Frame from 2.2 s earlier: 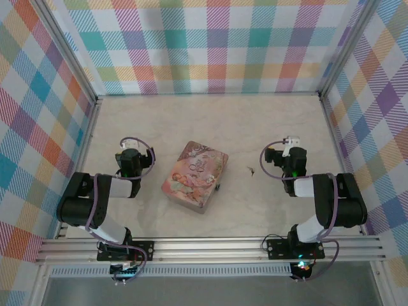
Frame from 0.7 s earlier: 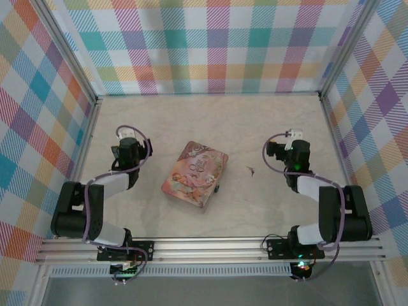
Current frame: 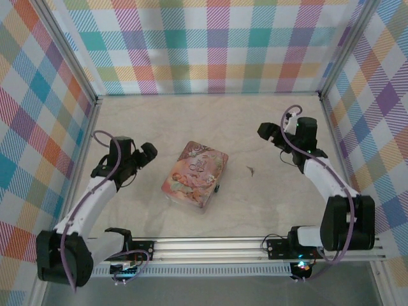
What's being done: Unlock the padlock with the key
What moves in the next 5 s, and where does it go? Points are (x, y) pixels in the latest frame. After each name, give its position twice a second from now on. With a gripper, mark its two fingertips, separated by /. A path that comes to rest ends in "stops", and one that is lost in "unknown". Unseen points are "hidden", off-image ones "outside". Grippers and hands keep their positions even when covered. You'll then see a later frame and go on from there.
pink illustrated tin box: (195, 177) (195, 177) (197, 175) (204, 170) (207, 161) (207, 154) stops
small blue padlock: (217, 188) (217, 188) (219, 186) (218, 187) (212, 181) (207, 175) (208, 175) (208, 175) (208, 175) (208, 175) hidden
robot's left gripper: (135, 164)/(152, 151) (154, 193)/(170, 179) (171, 195)/(186, 181) (175, 182)/(192, 169) (178, 158)/(195, 146) (179, 145)/(195, 133) (174, 146)/(190, 134) (169, 151)/(186, 141) (183, 173)/(201, 169) (196, 180)/(215, 181) (196, 181)/(215, 182)
robot's right gripper: (259, 128)/(271, 134) (230, 136)/(242, 141) (216, 144)/(227, 148) (220, 153)/(230, 156) (228, 158)/(237, 160) (225, 156)/(235, 159) (225, 152)/(238, 156) (232, 153)/(246, 157) (252, 163)/(263, 166) (249, 166)/(258, 168) (249, 169)/(257, 170)

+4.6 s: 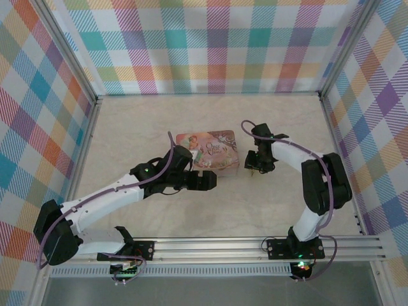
small metal key: (251, 170) (251, 170) (251, 170) (251, 164) (243, 148) (230, 146) (222, 147) (220, 147) (221, 150) (217, 157) (216, 157)
robot's left gripper: (196, 181)/(215, 182) (196, 182)/(215, 182) (196, 181)/(215, 182) (194, 179)/(214, 180) (193, 164)/(209, 162) (212, 149)/(222, 147) (216, 147)/(222, 146) (217, 147)/(220, 146) (217, 146)/(217, 146) (214, 156)/(215, 156) (214, 153)/(214, 153)
robot's right gripper: (249, 167)/(258, 169) (249, 169)/(256, 170) (252, 167)/(252, 167) (253, 160)/(254, 160) (248, 148)/(248, 148) (229, 149)/(229, 149) (224, 149)/(225, 149) (222, 151)/(223, 151) (223, 152)/(233, 150) (228, 150)/(236, 149) (225, 152)/(227, 152)

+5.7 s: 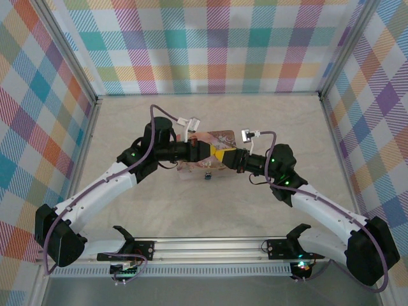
pink illustrated tin box: (208, 154) (208, 154) (208, 154) (208, 154) (208, 154) (213, 152) (215, 150) (216, 150) stops
small blue padlock: (208, 175) (208, 175) (208, 175) (208, 175) (208, 175) (212, 172) (213, 171) (214, 170) (214, 170) (214, 170) (219, 169)
small metal key: (216, 152) (216, 152) (212, 152) (207, 152) hidden hidden hidden hidden (207, 176) (215, 173) (218, 171)
robot's left gripper: (215, 150)/(215, 150) (215, 150)/(215, 150) (215, 149)/(215, 149) (192, 151)/(203, 149) (173, 162)/(191, 156) (183, 146)/(199, 140) (177, 147)/(196, 140) (185, 175)/(201, 173) (199, 174)/(215, 177) (208, 171)/(225, 176) (216, 170)/(230, 175)
robot's right gripper: (216, 154)/(217, 153) (216, 153)/(216, 153) (216, 154)/(216, 154) (226, 152)/(226, 152) (239, 155)/(239, 155) (241, 158)/(241, 158) (244, 159)/(245, 159) (253, 143)/(254, 143) (254, 139)/(254, 139) (254, 139)/(254, 139) (251, 138)/(251, 138)

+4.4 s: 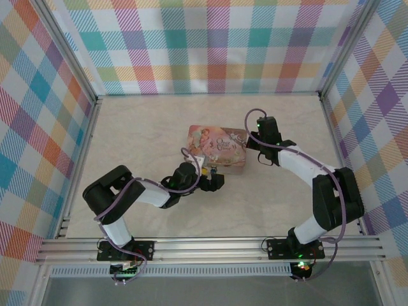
pink illustrated tin box: (216, 150) (218, 149) (221, 147) (222, 147) (222, 147) (222, 146) (222, 146) (222, 145) stops
small blue padlock: (214, 170) (218, 169) (222, 168) (224, 167) (224, 167) (220, 167) (221, 166) (221, 165) (222, 164) stops
small metal key: (214, 173) (217, 171) (221, 170) (222, 169) (222, 169) (223, 171) (219, 169) (219, 167) (221, 166) stops
robot's left gripper: (207, 171)/(223, 176) (215, 170)/(229, 175) (219, 170)/(231, 174) (222, 170)/(233, 174) (222, 171)/(232, 173) (221, 171)/(230, 173) (213, 168)/(225, 170) (213, 166)/(226, 168) (218, 167)/(230, 169) (222, 166)/(232, 168) (223, 165)/(232, 167)

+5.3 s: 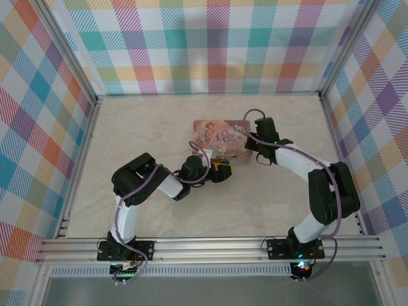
pink illustrated tin box: (222, 142) (219, 142) (217, 141) (214, 140) (212, 139) (211, 139) stops
small blue padlock: (225, 162) (221, 162) (217, 161) (215, 160) (212, 158) (210, 157) (210, 156) (212, 156) (210, 155) stops
small metal key: (223, 164) (220, 164) (216, 164) (214, 162) (212, 160) (210, 159) stops
robot's left gripper: (224, 165)/(232, 167) (221, 164)/(230, 165) (213, 164)/(225, 166) (214, 163)/(225, 164) (208, 162)/(219, 164) (210, 159)/(220, 160) (208, 158)/(220, 158) (212, 159)/(221, 160) (207, 158)/(216, 158) (209, 160)/(217, 160) (206, 160)/(215, 160)
robot's right gripper: (252, 140)/(253, 141) (252, 141)/(252, 141) (248, 142)/(248, 142) (241, 145)/(242, 145) stops

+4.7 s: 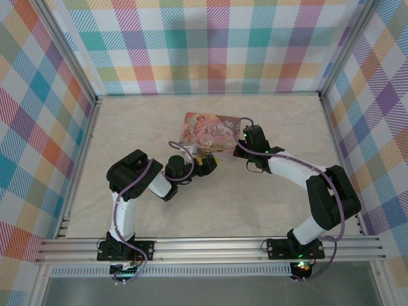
robot's left gripper: (209, 159)/(218, 159) (202, 159)/(213, 159) (204, 155)/(217, 157) (206, 155)/(220, 157) (206, 153)/(217, 153) (207, 154)/(216, 153) (204, 156)/(211, 155) (204, 155)/(213, 153) (206, 153)/(214, 152) (206, 154)/(214, 152) (202, 154)/(208, 153)

